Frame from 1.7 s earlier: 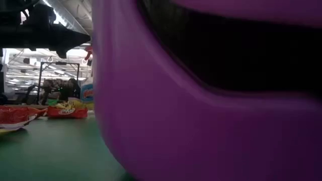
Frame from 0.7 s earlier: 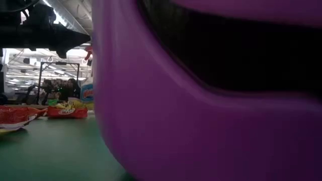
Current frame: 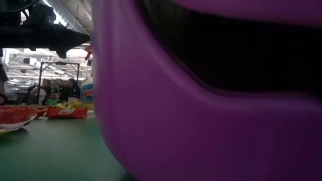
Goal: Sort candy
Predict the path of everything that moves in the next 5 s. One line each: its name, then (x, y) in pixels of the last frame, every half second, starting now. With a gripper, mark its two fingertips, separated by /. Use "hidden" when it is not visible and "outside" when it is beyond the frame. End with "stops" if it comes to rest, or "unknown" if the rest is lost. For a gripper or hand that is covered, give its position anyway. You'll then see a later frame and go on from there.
black robot gripper: (91, 39)/(90, 37) (91, 39)/(90, 37) (91, 39)/(90, 37) (92, 37)/(91, 35) (97, 33)/(95, 31) (108, 35)/(105, 33) (116, 43)/(113, 41) (121, 50)/(116, 48) (122, 62)/(116, 59) (120, 80)/(113, 78) (125, 89)/(117, 86)

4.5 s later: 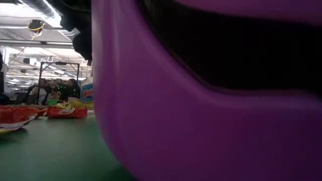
black robot gripper: (120, 80)/(113, 78) (125, 89)/(117, 86) (126, 97)/(118, 94) (124, 96)/(120, 94) (125, 79)/(121, 78) outside outside outside outside outside outside

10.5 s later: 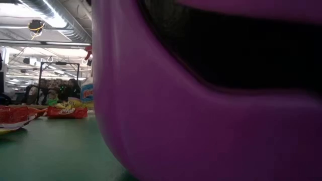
black robot gripper: (121, 50)/(115, 49) (103, 70)/(96, 68) (87, 89)/(79, 87) (80, 101)/(66, 99) (75, 107)/(67, 105) outside outside outside outside outside outside

